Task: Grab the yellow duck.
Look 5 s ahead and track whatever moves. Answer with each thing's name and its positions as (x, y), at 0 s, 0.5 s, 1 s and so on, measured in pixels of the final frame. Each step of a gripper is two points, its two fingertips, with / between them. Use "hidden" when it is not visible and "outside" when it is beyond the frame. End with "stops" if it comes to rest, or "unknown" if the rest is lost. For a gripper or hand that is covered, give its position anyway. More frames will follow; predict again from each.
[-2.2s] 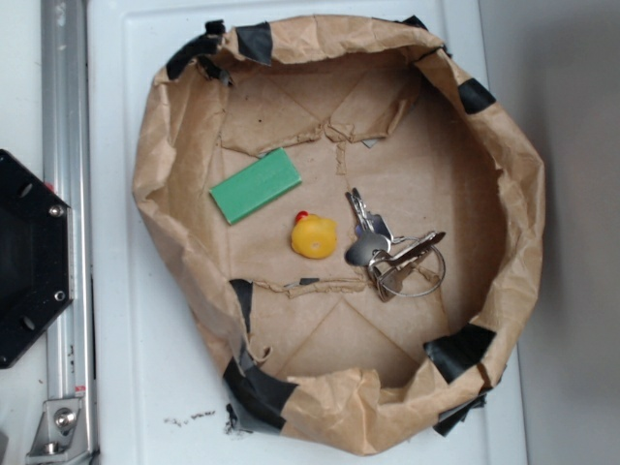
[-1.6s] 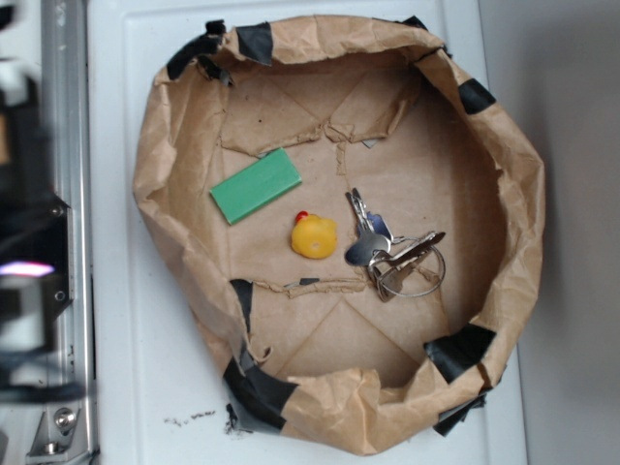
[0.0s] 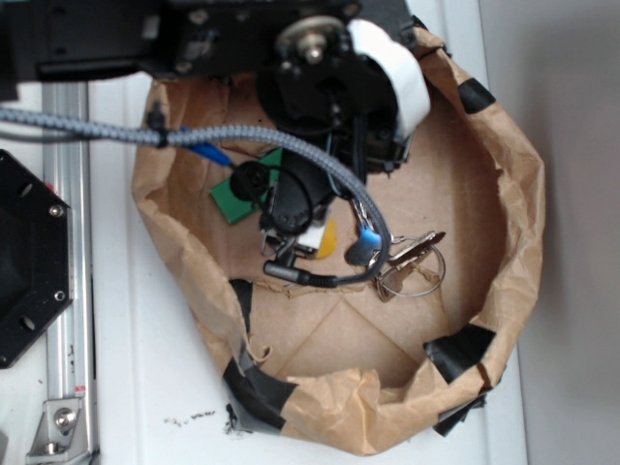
yellow rubber duck: (314, 235) (314, 235) (314, 235) (314, 235) (314, 241) hidden hidden hidden (278, 233) (274, 235) (270, 234)
black robot gripper: (302, 235)/(351, 136) (314, 228)/(360, 140) (308, 234)/(357, 147) (304, 245)/(355, 162) (300, 257)/(349, 179) (288, 288)/(336, 207) (278, 312)/(324, 225) (270, 305)/(315, 210) (267, 294)/(307, 204) (270, 277)/(298, 210) (272, 265)/(293, 212)

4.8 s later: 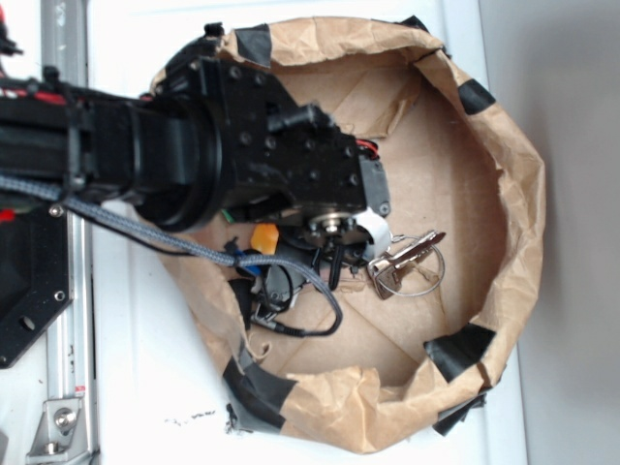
yellow rubber duck: (271, 235) (269, 233) (266, 229) (255, 234) (244, 240) hidden hidden hidden (237, 243) stops
black robot gripper: (272, 266)/(294, 213) (271, 264)/(291, 210) (268, 260)/(289, 206) (300, 275)/(328, 205) (331, 289)/(367, 204) (309, 290)/(345, 196) (250, 281)/(283, 184) (245, 280)/(279, 187) (242, 278)/(274, 193) (240, 276)/(268, 204) (239, 273)/(262, 214)

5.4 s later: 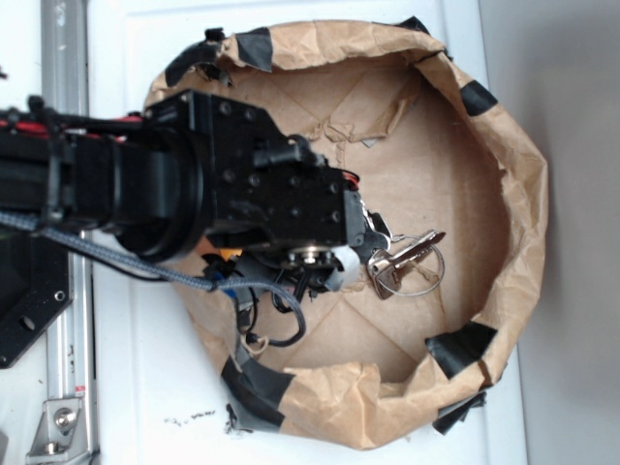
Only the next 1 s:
yellow rubber duck: (237, 246) (283, 235) (327, 229)
black robot gripper: (237, 271)/(258, 223) (283, 262)/(301, 213) (326, 258)/(344, 208)

